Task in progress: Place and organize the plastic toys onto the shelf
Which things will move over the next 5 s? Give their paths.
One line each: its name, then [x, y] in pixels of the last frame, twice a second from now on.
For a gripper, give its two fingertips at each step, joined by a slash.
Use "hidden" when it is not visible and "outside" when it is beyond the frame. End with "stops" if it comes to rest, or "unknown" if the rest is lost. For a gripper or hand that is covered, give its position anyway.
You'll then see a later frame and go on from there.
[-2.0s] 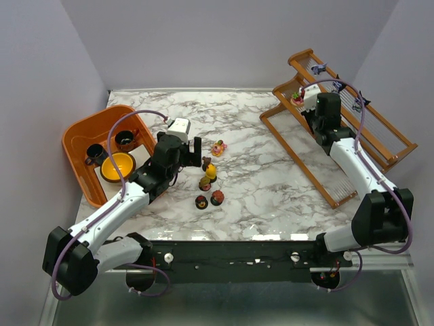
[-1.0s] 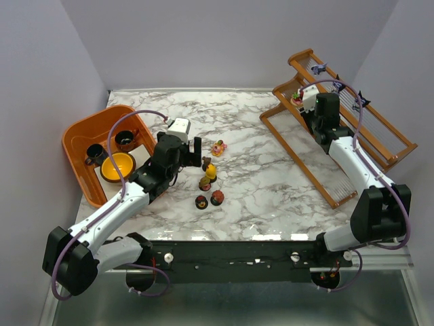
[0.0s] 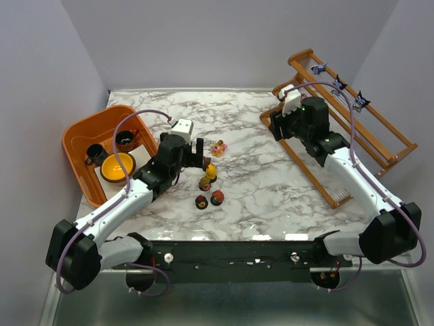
pink bear toy with yellow flower collar: [218, 147] [218, 147] [218, 147] [218, 148] [218, 151] [218, 152] [217, 153] [219, 151] [224, 142] [229, 136] [230, 133]
robot's left gripper: [179, 148]/[202, 152] [181, 150]/[203, 154] [182, 151]/[204, 155] [182, 151]/[204, 155] [183, 152]/[206, 155] [184, 152]/[206, 156] [184, 152]/[206, 156] [185, 152]/[207, 155] [195, 146]/[215, 148] [212, 136]/[229, 144] [225, 136]/[236, 142]
robot's right gripper: [270, 126]/[283, 119] [235, 138]/[246, 132] [215, 137]/[225, 133] [217, 142]/[220, 140] [221, 144]/[222, 144] [219, 149]/[224, 147] [220, 152]/[225, 150] [223, 154]/[226, 153] [231, 141]/[233, 142] [237, 138]/[238, 140] [234, 139]/[235, 141]

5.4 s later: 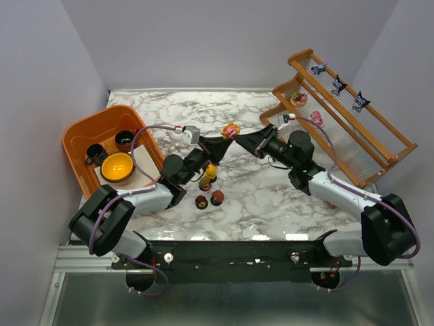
pink bear toy with yellow flower collar: [231, 131] [231, 132] [229, 136] [228, 138] [227, 139] [227, 146] [233, 159] [234, 165] stops
robot's left gripper: [230, 137]/[231, 138] [230, 138]/[230, 138] [224, 132]/[233, 138] [225, 133]/[233, 138] [227, 134]/[232, 137] [226, 140]/[231, 144] [236, 153]/[238, 161] [238, 159]/[239, 166] stops
robot's right gripper: [235, 138]/[236, 140] [235, 138]/[236, 140] [234, 143]/[235, 145] [233, 144]/[234, 146] [233, 145]/[234, 147] [235, 139]/[242, 139] [243, 152]/[247, 142] [244, 162]/[245, 153] [239, 166]/[240, 158] [239, 166]/[240, 162] [239, 168]/[239, 166]

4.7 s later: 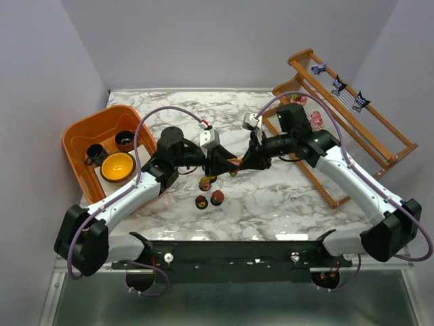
pink bear toy with yellow flower collar: [234, 166] [233, 167] [233, 169] [233, 171] [233, 172] [232, 175] [232, 175] [233, 175] [236, 174] [238, 195] [229, 200]
robot's left gripper: [238, 159]/[239, 167] [238, 160]/[239, 167] [238, 161]/[239, 167] [237, 162]/[238, 168] [237, 163]/[238, 169] [237, 167]/[237, 172] [237, 166]/[238, 172] [238, 166]/[238, 171] [237, 159]/[239, 166] [232, 151]/[238, 166] [213, 143]/[229, 158]
robot's right gripper: [239, 167]/[240, 165] [239, 169]/[239, 168] [240, 169]/[240, 166] [239, 163]/[240, 160] [237, 166]/[237, 164] [237, 168]/[237, 168] [238, 168]/[238, 168] [238, 168]/[238, 168] [240, 161]/[240, 161] [241, 163]/[241, 163] [247, 182]/[251, 178]

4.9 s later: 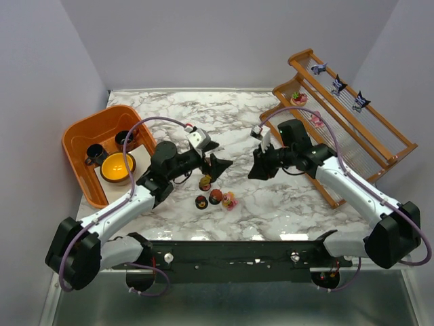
pink bear toy with yellow flower collar: [229, 200] [230, 200] [233, 201] [237, 211] [294, 257] [296, 279] [297, 286] stops
robot's left gripper: [219, 144]/[233, 161] [195, 145]/[215, 154] [190, 145]/[211, 153] [190, 145]/[211, 153] [191, 145]/[212, 153] [204, 151]/[222, 163] [231, 173]/[242, 194] [268, 207]/[269, 233] [294, 232]/[291, 258] [303, 243]/[298, 268] [305, 260]/[294, 283]
robot's right gripper: [248, 177]/[250, 173] [232, 190]/[241, 187] [226, 199]/[235, 196] [228, 203]/[233, 201] [236, 199]/[236, 199] [250, 188]/[259, 186] [267, 176]/[285, 178] [267, 173]/[286, 173] [271, 171]/[290, 171] [277, 169]/[296, 170] [277, 174]/[297, 174]

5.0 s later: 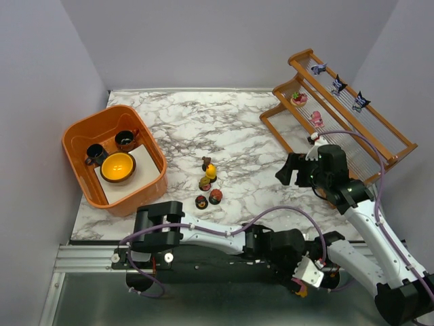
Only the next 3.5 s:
pink bear toy with yellow flower collar: [298, 286] [304, 288] [306, 283] [306, 283] [306, 283] [307, 282] [309, 280] [279, 237]
robot's left gripper: [305, 260]/[295, 283] [308, 268]/[300, 287] [300, 270]/[297, 278] [294, 255]/[290, 271] [315, 257]/[309, 280] [314, 264]/[307, 286] [312, 273]/[309, 283] [278, 242]/[278, 252]

